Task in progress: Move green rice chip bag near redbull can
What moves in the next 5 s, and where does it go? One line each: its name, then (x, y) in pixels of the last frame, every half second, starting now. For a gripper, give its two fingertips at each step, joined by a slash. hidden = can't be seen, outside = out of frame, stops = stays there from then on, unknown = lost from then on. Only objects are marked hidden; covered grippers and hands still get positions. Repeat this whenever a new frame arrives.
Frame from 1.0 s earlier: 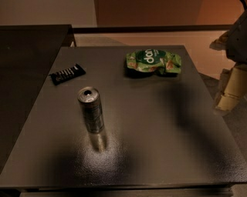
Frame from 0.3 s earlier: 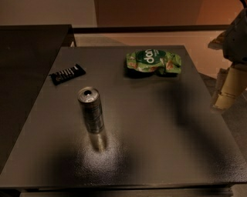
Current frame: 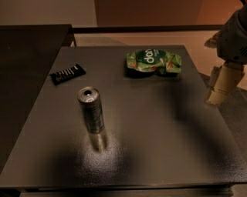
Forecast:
green rice chip bag: (154, 62) (154, 62) (154, 62) (154, 62) (154, 62) (154, 62) (153, 61) (153, 60) (153, 59) (150, 61) (145, 72)
robot gripper: (209, 106)/(205, 45) (198, 97)/(199, 42) (187, 88)/(191, 40) (178, 81)/(183, 40) (171, 77)/(177, 42) (166, 75)/(172, 44) (164, 72)/(168, 50) (163, 69)/(166, 55) (163, 65)/(166, 55) (162, 68)/(164, 57) (158, 79)/(161, 66)

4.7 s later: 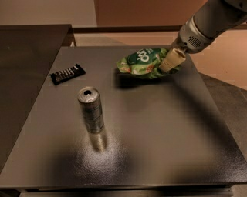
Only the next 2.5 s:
green rice chip bag: (149, 63) (144, 76) (141, 85) (140, 91) (139, 95) (138, 104)
robot gripper: (161, 70)/(164, 59) (157, 83)/(160, 69) (154, 91)/(157, 75) (154, 97)/(157, 80) (154, 101)/(157, 84) (155, 112)/(160, 74)

